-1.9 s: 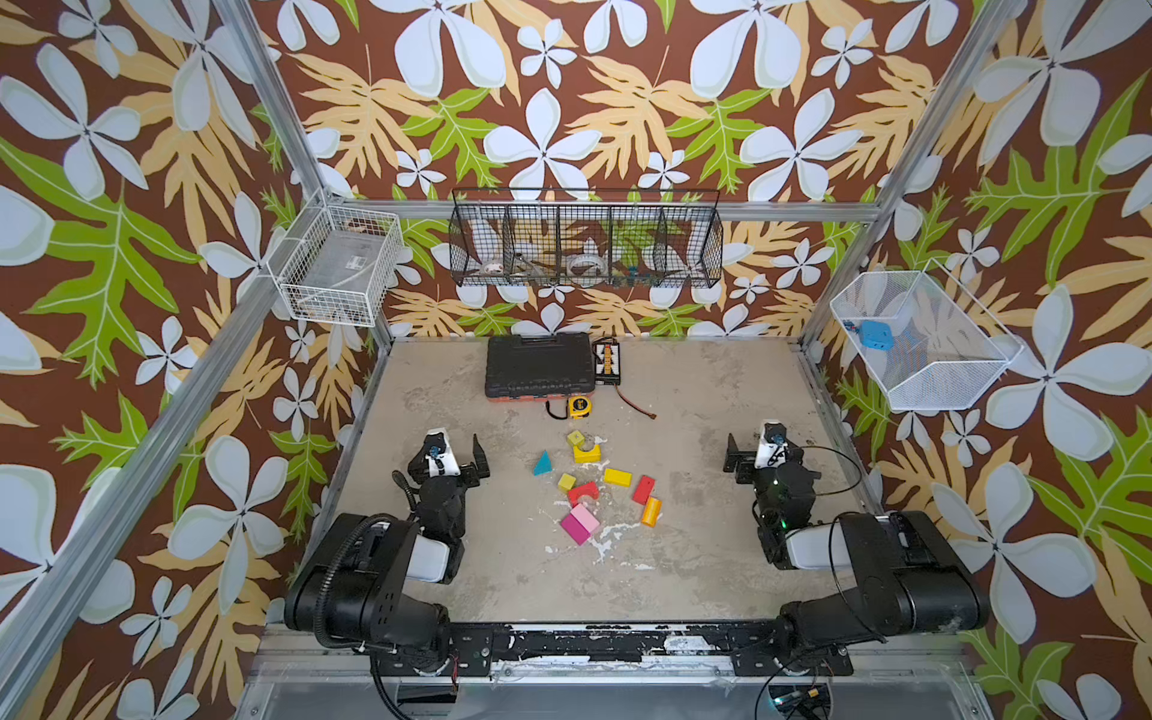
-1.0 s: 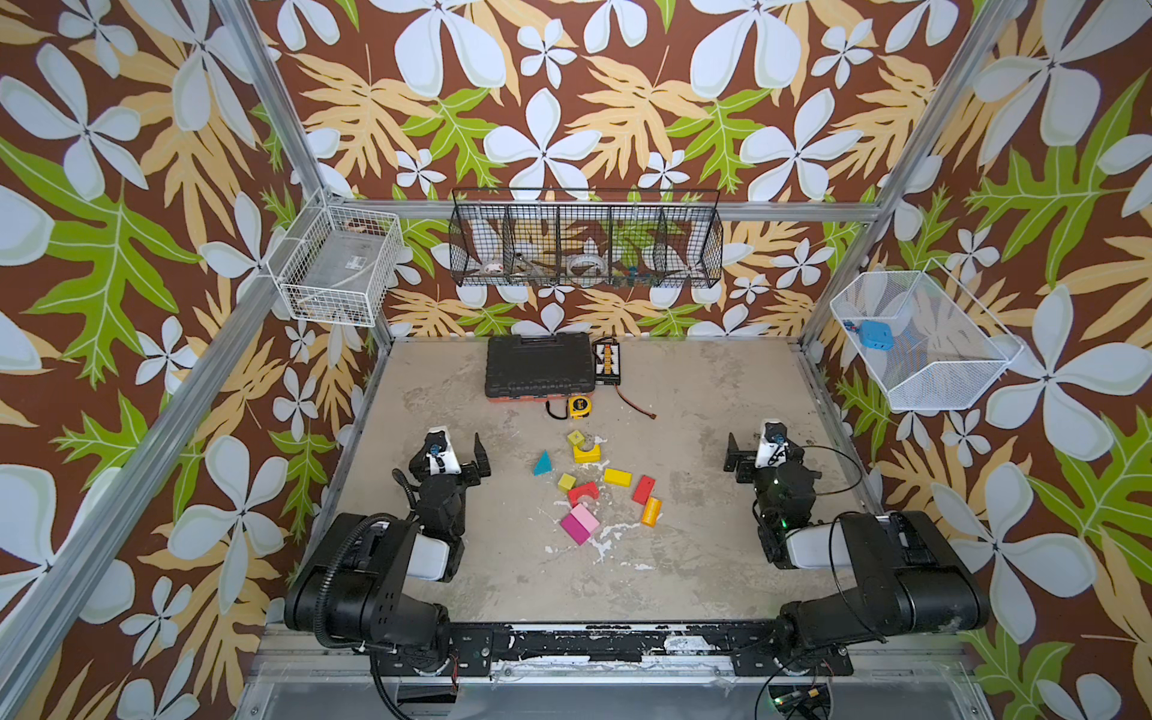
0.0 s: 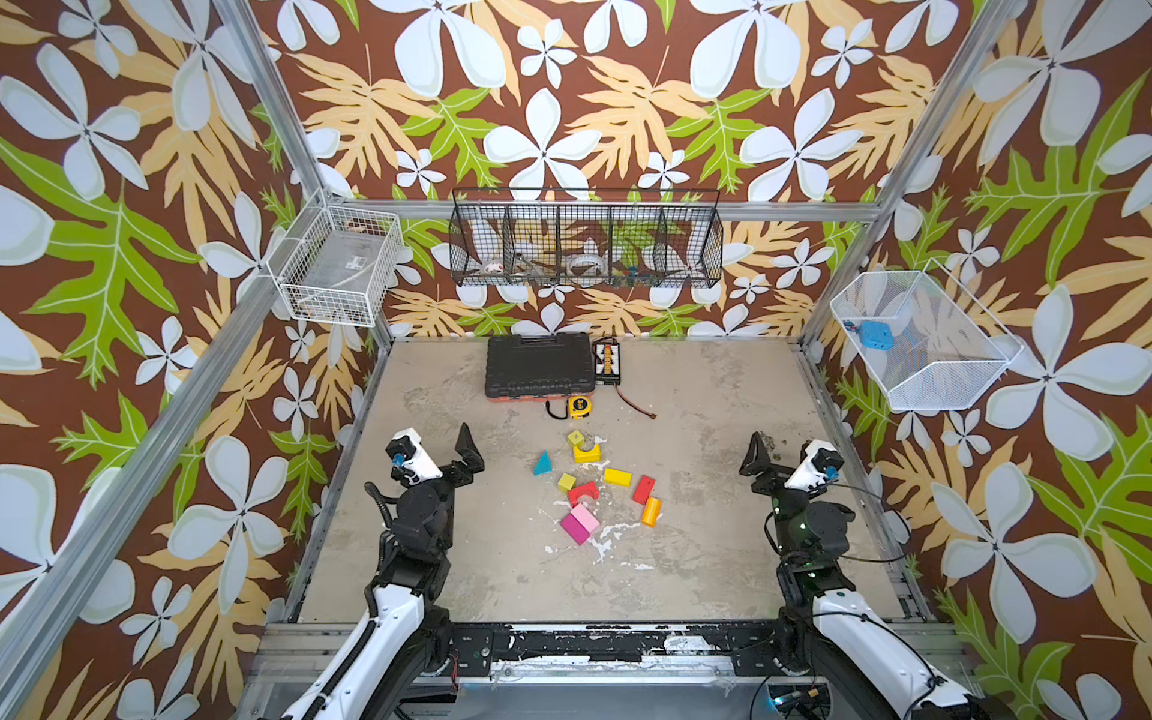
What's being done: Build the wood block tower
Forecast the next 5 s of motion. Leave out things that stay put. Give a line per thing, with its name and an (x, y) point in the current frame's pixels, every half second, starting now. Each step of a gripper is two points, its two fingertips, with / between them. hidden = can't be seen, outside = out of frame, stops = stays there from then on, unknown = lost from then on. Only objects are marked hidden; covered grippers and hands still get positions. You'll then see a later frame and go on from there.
orange cylinder block: (650, 511) (650, 511) (650, 511) hidden hidden hidden hidden (650, 549) stops
robot's right gripper: (755, 434)/(801, 445) (739, 434)/(773, 446) (656, 469)/(679, 471) (631, 503)/(654, 500) (643, 509)/(664, 507) (645, 509)/(659, 507) (655, 524)/(667, 522) (646, 557)/(658, 554) (641, 558)/(654, 555) (628, 559)/(651, 553) (630, 571)/(653, 565)

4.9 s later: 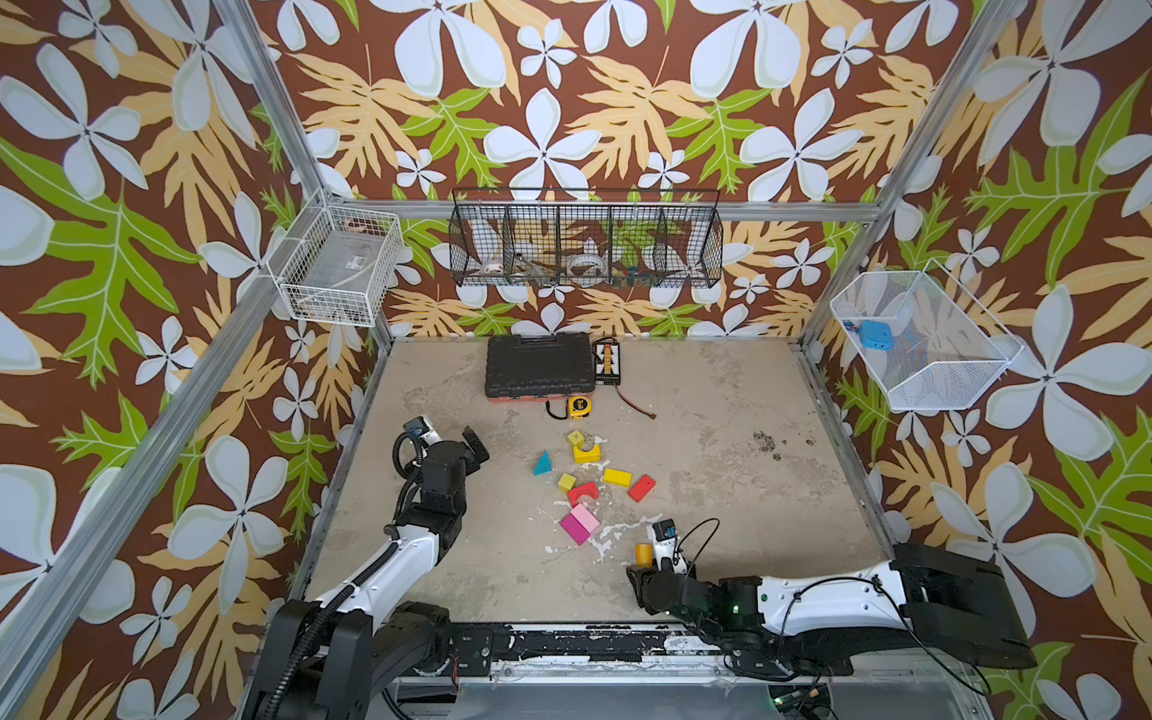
orange cylinder block: (644, 554) (644, 554) (632, 553) (619, 554) stops
robot's left gripper: (426, 451)/(467, 429) (425, 451)/(466, 429) (424, 451)/(466, 429) (424, 451)/(466, 429) (424, 451)/(466, 429) (424, 451)/(466, 429) (447, 432)/(482, 417) (550, 445)/(580, 452) (619, 479)/(648, 492) stops
robot's right gripper: (628, 572)/(653, 564) (632, 571)/(652, 565) (625, 570)/(640, 565) (615, 570)/(629, 565) (609, 577)/(632, 568) (606, 577)/(627, 568) (626, 518)/(651, 514) (734, 427)/(752, 435) (756, 449)/(777, 460) (750, 445)/(772, 456) (748, 440)/(770, 452)

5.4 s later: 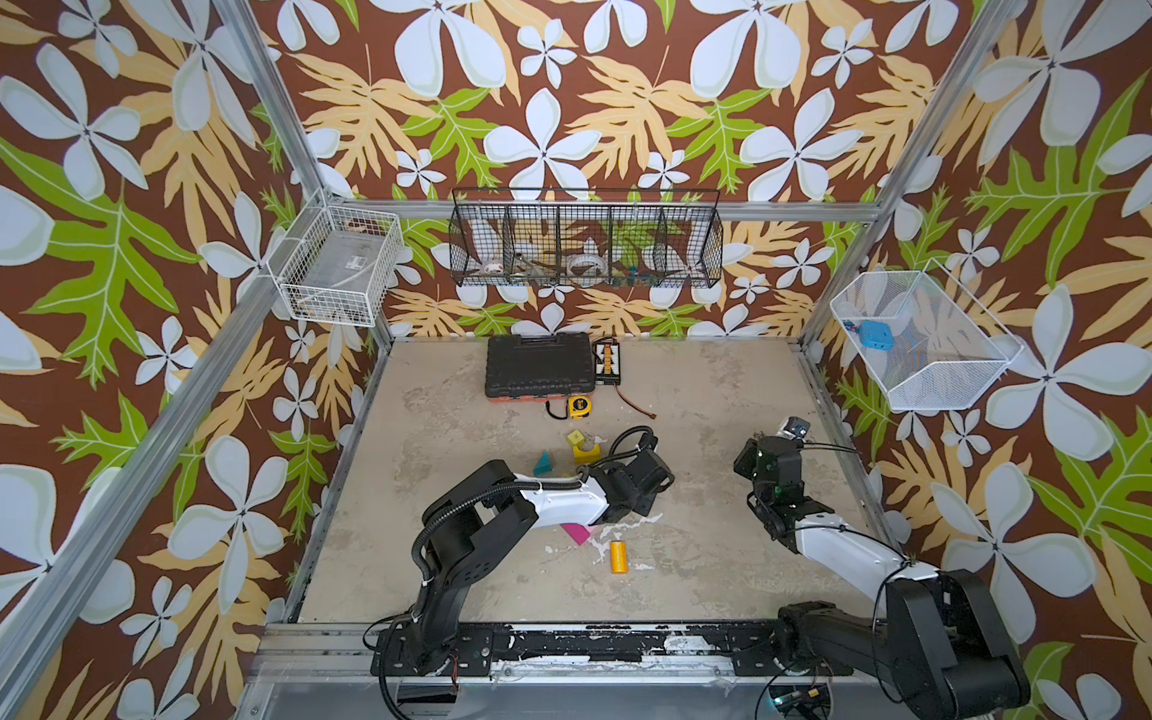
robot's left gripper: (628, 480)/(651, 491) (632, 496)/(653, 507) (637, 492)/(654, 499) (628, 508)/(641, 513) (651, 548)/(666, 550) (640, 564)/(655, 564) (640, 564)/(659, 566) (637, 541)/(667, 541) (536, 506)/(582, 506) (530, 512)/(577, 513) (518, 526)/(563, 522)
robot's right gripper: (749, 441)/(771, 452) (749, 442)/(770, 453) (750, 443)/(772, 455) (750, 443)/(772, 455) (752, 445)/(775, 458) (751, 446)/(775, 458) (751, 445)/(774, 457) (751, 445)/(773, 457) (749, 446)/(771, 457) (706, 479)/(734, 493) (696, 515)/(720, 534)

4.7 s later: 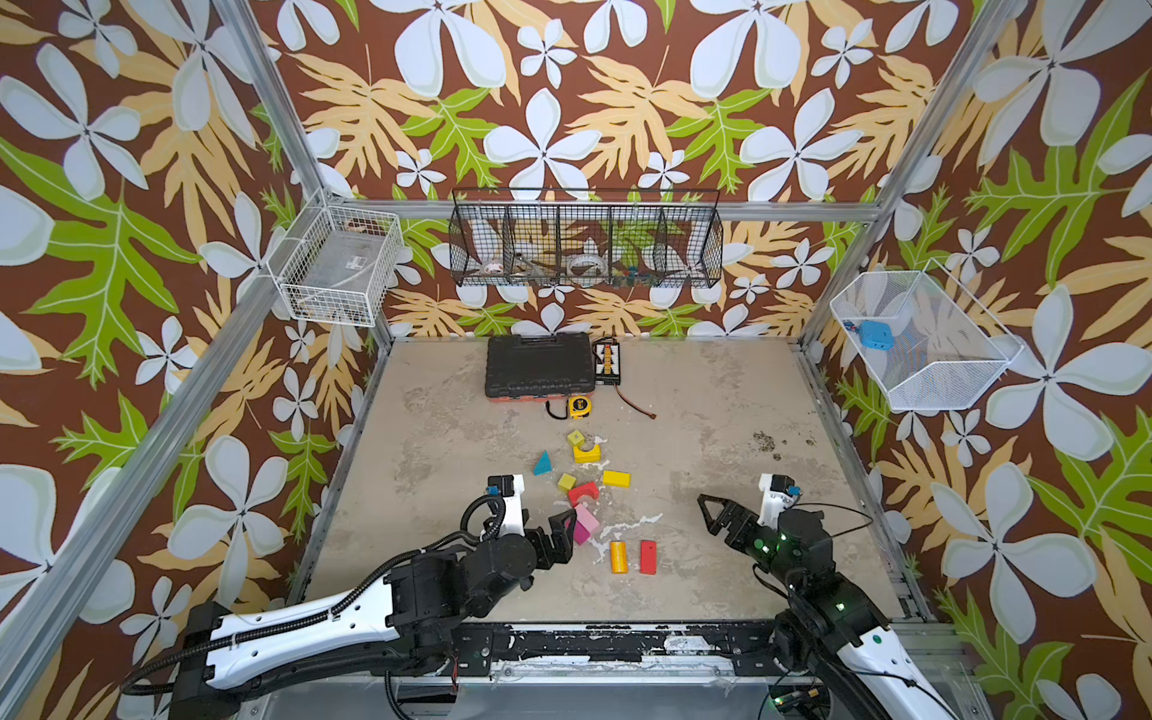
robot's left gripper: (528, 513)/(574, 514) (525, 537)/(569, 532) (560, 554)/(587, 549) (580, 562)/(604, 559) (586, 564)/(609, 562) (597, 568)/(616, 566) (601, 568)/(619, 566) (604, 567)/(621, 566) stops
robot's right gripper: (699, 499)/(726, 514) (687, 524)/(710, 540) (692, 531)/(710, 543) (685, 535)/(701, 544) (666, 549)/(683, 555) (657, 553)/(672, 557) (651, 556)/(666, 559) (645, 558)/(659, 559) (643, 559)/(654, 560) (639, 559)/(649, 560) (632, 558)/(641, 558)

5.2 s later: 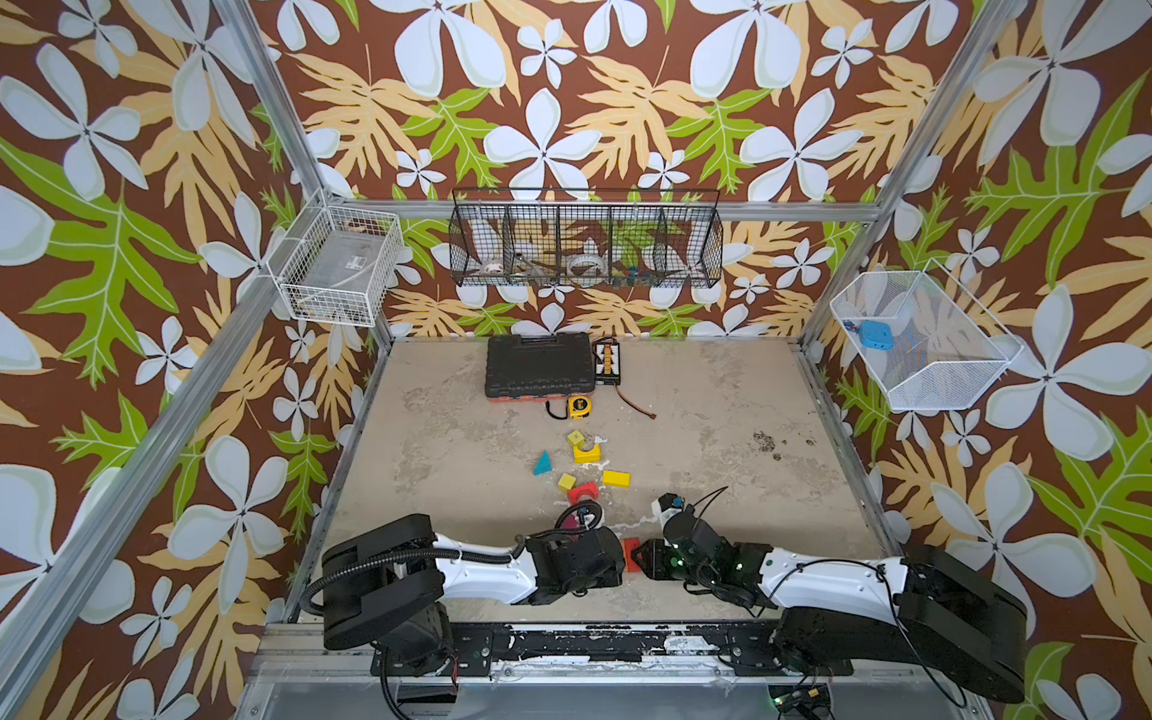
robot's left gripper: (610, 563)/(624, 562) (605, 562)/(624, 559) (561, 511)/(609, 507) (466, 448)/(511, 424) (486, 441)/(526, 421) (482, 439)/(522, 419) stops
robot's right gripper: (631, 557)/(640, 558) (635, 554)/(648, 554) (637, 530)/(663, 531) (596, 456)/(625, 449) (602, 471)/(635, 459) (602, 481)/(624, 474) (583, 502)/(601, 492) (579, 516)/(597, 505) (578, 520)/(595, 510) (584, 517)/(592, 512) (592, 510)/(601, 505)

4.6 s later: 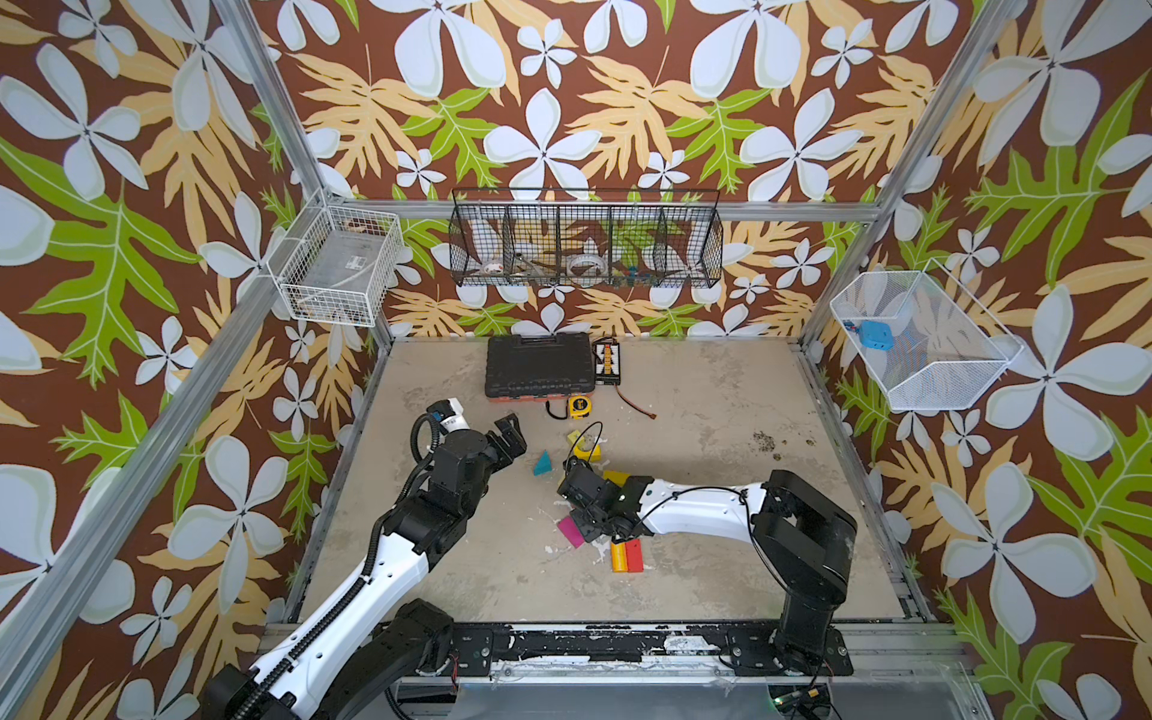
light pink block: hidden hidden hidden (592, 518) hidden hidden (637, 514) (635, 509) (621, 500) stops
robot's right gripper: (584, 515)/(593, 509) (592, 508)/(601, 503) (591, 509)/(613, 497) (603, 513)/(626, 500) (617, 511)/(641, 499) (631, 516)/(658, 504) (643, 504)/(670, 497) (626, 505)/(664, 493) (618, 498)/(655, 489) (618, 499)/(652, 490) (611, 500)/(643, 491)

